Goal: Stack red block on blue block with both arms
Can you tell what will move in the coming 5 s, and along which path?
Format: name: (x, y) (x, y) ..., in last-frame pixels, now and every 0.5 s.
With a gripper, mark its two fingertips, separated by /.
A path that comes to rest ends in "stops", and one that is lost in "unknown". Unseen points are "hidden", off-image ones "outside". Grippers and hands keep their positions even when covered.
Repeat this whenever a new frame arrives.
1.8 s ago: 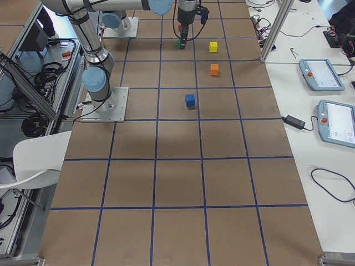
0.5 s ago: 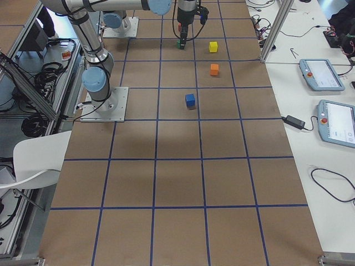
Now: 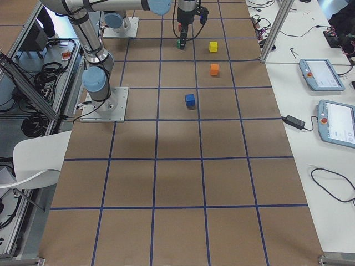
red block: (182, 27) (182, 27) (182, 27) hidden hidden hidden (197, 31) (198, 45) (197, 50) (197, 55) (197, 57)
robot's left gripper: outside (183, 3)/(183, 9) (184, 14)/(182, 21) (183, 22)/(180, 28) (185, 24)/(183, 28) (192, 21)/(192, 25) (195, 31)/(195, 36) (197, 45)/(197, 49) (197, 51)/(197, 55) (199, 46)/(199, 52) (203, 23)/(204, 30)
robot's right gripper: (183, 38)/(182, 49) (183, 38)/(182, 49) (183, 38)/(182, 49) (183, 38)/(182, 49) (183, 38)/(182, 49) (183, 38)/(182, 49) (183, 38)/(182, 49) (183, 39)/(182, 50) (184, 40)/(183, 50) (184, 41)/(183, 52) (185, 46)/(184, 57)

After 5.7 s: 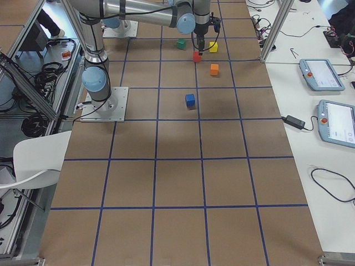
red block: (197, 57) (197, 57) (197, 57) (197, 57) (197, 57) (197, 55) (198, 53) (197, 53) (195, 56) (194, 65) (193, 76)
robot's right gripper: (199, 45)/(200, 55) (200, 46)/(202, 55) (199, 47)/(201, 56) (199, 47)/(201, 56) (198, 50)/(200, 59) (197, 52)/(198, 59) (197, 52)/(198, 58) (201, 47)/(202, 52) (199, 48)/(198, 55) (195, 61)/(195, 67) (194, 72)/(195, 79)

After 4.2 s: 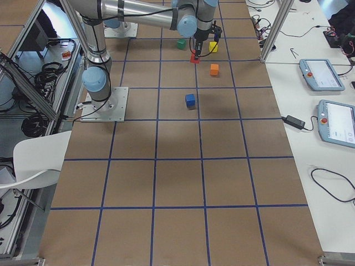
red block: (195, 58) (194, 70) (193, 79) (192, 86) (190, 93) stops
robot's right gripper: (197, 53)/(196, 59) (195, 67)/(196, 74) (193, 78)/(195, 85) (192, 87)/(194, 94) (191, 89)/(193, 96) (189, 90)/(191, 97) (189, 91)/(191, 98) (190, 91)/(192, 99) (190, 87)/(193, 98) (187, 72)/(188, 85) (182, 53)/(182, 65)

